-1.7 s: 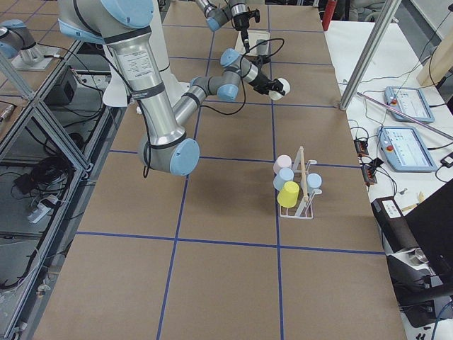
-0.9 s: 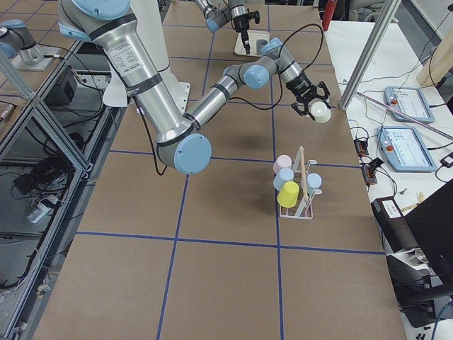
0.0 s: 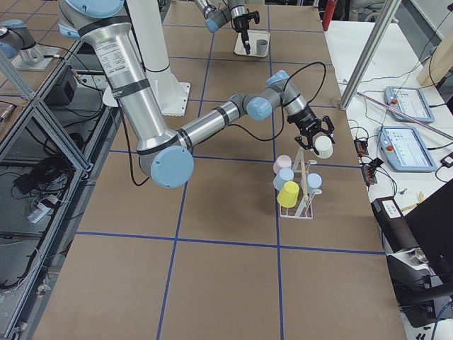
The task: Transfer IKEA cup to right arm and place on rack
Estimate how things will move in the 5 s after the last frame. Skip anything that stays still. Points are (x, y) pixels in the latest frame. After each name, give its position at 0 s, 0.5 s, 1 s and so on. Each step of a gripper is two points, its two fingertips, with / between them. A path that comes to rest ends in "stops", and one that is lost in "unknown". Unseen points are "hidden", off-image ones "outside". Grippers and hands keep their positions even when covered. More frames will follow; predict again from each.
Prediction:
cream white cup: (323, 147) (322, 152) (320, 158) (319, 158) (317, 158) (314, 160) stops
robot's left gripper: (249, 55)/(249, 51) (249, 55)/(249, 50) (249, 55)/(249, 51) (249, 55)/(249, 51) (249, 55)/(249, 51) (249, 55)/(249, 51) (249, 55)/(249, 51) (249, 55)/(249, 51) (249, 55)/(249, 51) (255, 40)/(252, 41) (265, 29)/(261, 33)
robot's right gripper: (319, 154)/(333, 144) (318, 162)/(331, 152) (316, 166)/(329, 156) (314, 166)/(328, 156) (311, 165)/(324, 155) (308, 164)/(324, 153) (310, 156)/(327, 143) (315, 132)/(333, 119) (299, 104)/(316, 99) (277, 75)/(288, 81) (267, 69)/(276, 77)

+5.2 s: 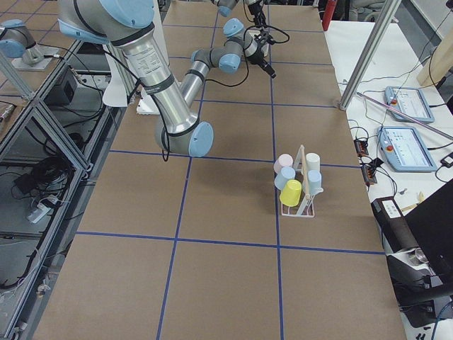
grey cup: (262, 47) (262, 47) (262, 47) (262, 47) (263, 45) (263, 40) (261, 39) (259, 38) (258, 40) (256, 45) (255, 49)
robot's left gripper: (266, 29)/(263, 34) (270, 31)/(267, 37) (268, 37)/(266, 42) (266, 42)/(265, 44) (265, 43)/(265, 43) (266, 36)/(266, 37) (268, 28)/(268, 28) (263, 32)/(264, 32) (259, 44)/(259, 44) (259, 49)/(259, 49) (257, 51)/(257, 51)
robot's right gripper: (265, 69)/(274, 77) (262, 70)/(272, 78) (262, 70)/(271, 78) (262, 70)/(271, 78) (262, 71)/(271, 78) (263, 71)/(271, 78) (261, 67)/(271, 75) (249, 69)/(261, 75) (245, 66)/(259, 70) (245, 64)/(259, 67) (245, 60)/(259, 62)

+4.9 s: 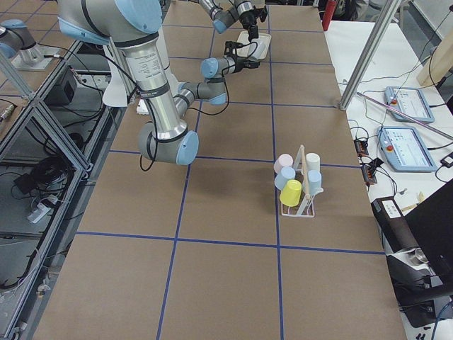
grey cup: (256, 48) (255, 50) (254, 51) (253, 52) (253, 52) (256, 52) (260, 53) (263, 53) (275, 67) (290, 84) (310, 108)
robot's left gripper: (258, 51)/(258, 50) (256, 53)/(256, 53) (254, 55)/(254, 54) (254, 55)/(254, 55) (254, 55)/(254, 55) (254, 55)/(254, 55) (254, 55)/(255, 52) (254, 53)/(254, 48) (258, 50)/(256, 47) (264, 41)/(261, 43) (265, 38)/(262, 42)
robot's right gripper: (245, 61)/(259, 63) (245, 60)/(259, 61) (245, 60)/(259, 61) (246, 60)/(258, 61) (247, 60)/(258, 61) (248, 60)/(258, 61) (249, 60)/(258, 61) (255, 61)/(265, 61) (271, 76)/(281, 75) (285, 93)/(296, 88) (304, 114)/(319, 104)

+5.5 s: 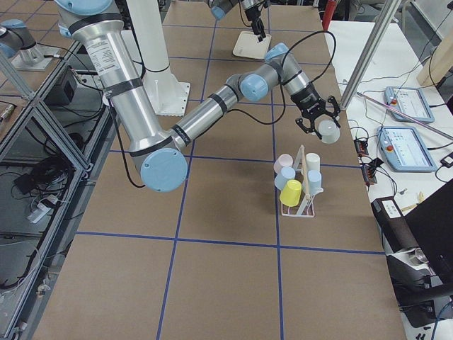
grey cup: (328, 131) (337, 160) (336, 175) (334, 184) (332, 188) (330, 188) (328, 189) (327, 190) (325, 190) (323, 190) (320, 194)
robot's right gripper: (321, 137)/(337, 127) (332, 169)/(348, 159) (332, 184)/(348, 174) (331, 193)/(346, 182) (328, 196)/(343, 186) (326, 195)/(340, 185) (325, 197)/(339, 186) (323, 196)/(337, 185) stops

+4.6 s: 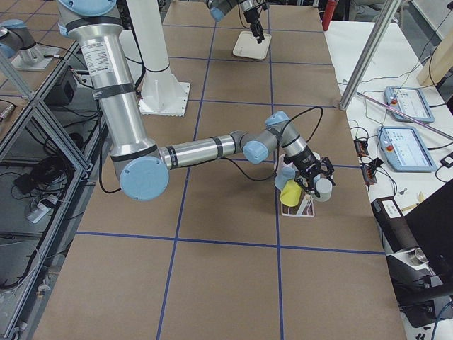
robot's left gripper: (263, 41)/(260, 44) (263, 41)/(260, 44) (263, 41)/(260, 44) (263, 41)/(260, 44) (262, 39)/(259, 42) (262, 36)/(258, 39) (271, 8)/(264, 16) outside outside outside outside
robot's right gripper: (320, 197)/(333, 186) (318, 196)/(334, 183) (317, 194)/(336, 179) (312, 176)/(332, 163) (291, 139)/(310, 140) (285, 126)/(295, 139) (277, 164)/(284, 181) (268, 208)/(275, 230) (247, 233)/(253, 259) (241, 235)/(248, 261) (243, 232)/(251, 258)

